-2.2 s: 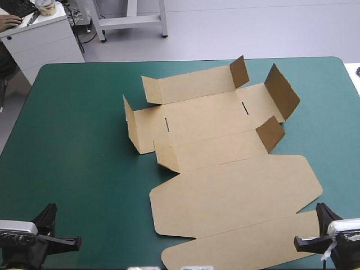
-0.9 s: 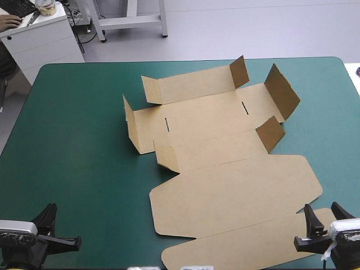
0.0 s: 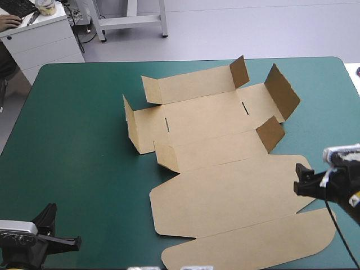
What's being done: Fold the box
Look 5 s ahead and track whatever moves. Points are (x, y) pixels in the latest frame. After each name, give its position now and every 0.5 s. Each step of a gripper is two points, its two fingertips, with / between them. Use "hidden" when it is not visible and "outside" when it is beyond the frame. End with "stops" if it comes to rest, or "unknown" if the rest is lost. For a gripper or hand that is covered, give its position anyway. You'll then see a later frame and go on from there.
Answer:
brown cardboard box: (226, 167) (226, 167) (226, 167) (227, 167) (227, 167) (219, 167) (209, 175) (206, 178) stops
left gripper: (51, 204)/(55, 204) (51, 204)/(55, 204) (51, 204)/(55, 204) (51, 204)/(55, 204) (51, 204)/(55, 204) (51, 204)/(55, 204) (51, 204)/(55, 204) (51, 204)/(55, 204) (51, 204)/(55, 204) (47, 204)/(58, 204) (33, 199)/(69, 200)
right gripper: (299, 164)/(329, 163) (274, 116)/(297, 114) (269, 121)/(291, 119) (269, 128)/(282, 126) (263, 128)/(266, 128) (230, 118)/(231, 116) (211, 123)/(211, 121) (214, 115)/(218, 108) (223, 102)/(233, 90) (255, 99)/(276, 90) (296, 162)/(325, 159)

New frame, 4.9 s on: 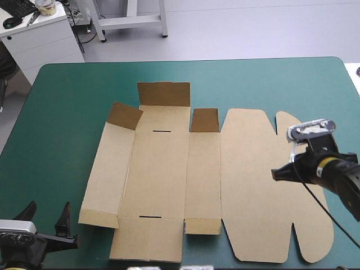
brown cardboard box: (206, 178) (206, 178) (206, 178) (206, 178) (208, 178) (208, 178) (208, 178) (209, 172) (210, 165) (210, 162) (208, 169)
left gripper: (34, 201)/(69, 202) (34, 188)/(71, 190) (93, 180)/(104, 180) (96, 185)/(107, 185) (108, 189)/(119, 189) (109, 188)/(116, 188) (106, 186)/(109, 186) (123, 156)/(126, 157) (141, 126)/(143, 127) (156, 102)/(157, 105) (159, 105)/(159, 108)
right gripper: (292, 158)/(321, 155) (312, 182)/(343, 179) (311, 200)/(341, 192) (310, 202)/(340, 194) (309, 200)/(339, 192) (308, 200)/(338, 192) (308, 201)/(338, 193) (308, 203)/(338, 195) (308, 205)/(339, 196) (309, 207)/(339, 198) (309, 208)/(339, 199)

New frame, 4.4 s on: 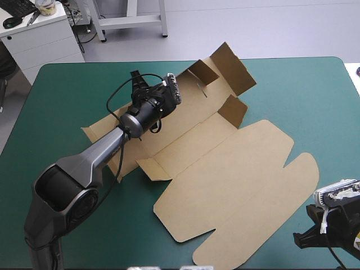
brown cardboard box: (211, 160) (208, 168) (206, 175) (205, 181) (205, 185) stops
left gripper: (156, 102)/(157, 104) (158, 105)/(159, 107) (160, 108)/(161, 111) (160, 118)/(160, 121) (159, 128)/(159, 130) stops
right gripper: (309, 206)/(339, 197) (309, 208)/(339, 199) (309, 209)/(339, 200) (306, 210)/(332, 202) (300, 204)/(320, 199) (288, 167)/(297, 165) (278, 126)/(282, 126) (270, 82)/(273, 82) (270, 92)/(273, 92) (271, 103)/(274, 103) (276, 106)/(279, 106)

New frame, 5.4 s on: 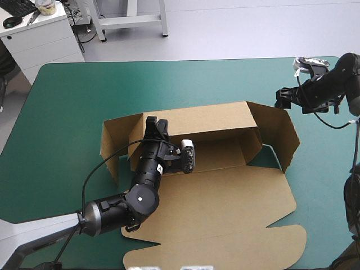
right gripper: (275, 107)/(278, 107) (275, 107)/(278, 107) (274, 110)/(277, 110) (267, 123)/(270, 124) (261, 137)/(263, 138) (258, 133)/(259, 135) (257, 113)/(259, 115) (257, 93)/(259, 95) (262, 90)/(265, 91) (267, 97)/(269, 98) (267, 105)/(270, 106)

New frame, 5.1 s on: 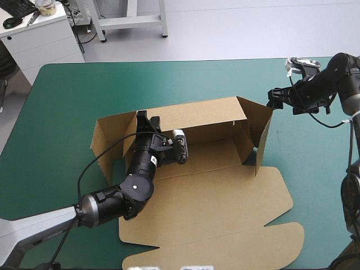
brown cardboard box: (200, 183) (200, 184) (200, 183) (200, 181) (200, 181) (200, 181) (200, 181) (202, 183) (206, 187) (206, 190) (201, 192)
left gripper: (155, 120)/(155, 123) (155, 120)/(155, 123) (155, 120)/(155, 123) (155, 120)/(155, 123) (155, 120)/(155, 123) (155, 120)/(155, 123) (155, 120)/(155, 123) (158, 123)/(158, 126) (163, 129)/(163, 131) stops
right gripper: (267, 107)/(269, 107) (260, 126)/(262, 127) (252, 140)/(254, 142) (238, 143)/(240, 146) (226, 150)/(228, 152) (235, 127)/(237, 129) (254, 93)/(257, 94) (266, 83)/(269, 84) (267, 90)/(270, 90) (272, 89)/(274, 90) (272, 89)/(274, 90)

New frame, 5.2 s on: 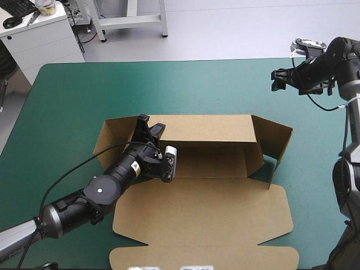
brown cardboard box: (199, 193) (198, 191) (198, 190) (197, 190) (197, 190) (197, 190) (196, 190) (194, 191) (195, 190) (200, 188) (204, 186)
left gripper: (160, 127)/(160, 129) (159, 125)/(159, 128) (160, 123)/(160, 126) (160, 123)/(160, 126) (160, 123)/(160, 126) (160, 123)/(160, 126) (160, 123)/(160, 126) (159, 123)/(159, 125) (158, 122)/(158, 125) (159, 120)/(157, 132) (161, 119)/(157, 138)
right gripper: (272, 89)/(274, 90) (271, 100)/(273, 101) (266, 109)/(268, 110) (267, 123)/(270, 124) (258, 139)/(261, 140) (249, 154)/(251, 157) (234, 157)/(236, 159) (232, 151)/(235, 151) (236, 145)/(243, 143) (236, 140)/(249, 138) (237, 137)/(254, 133)

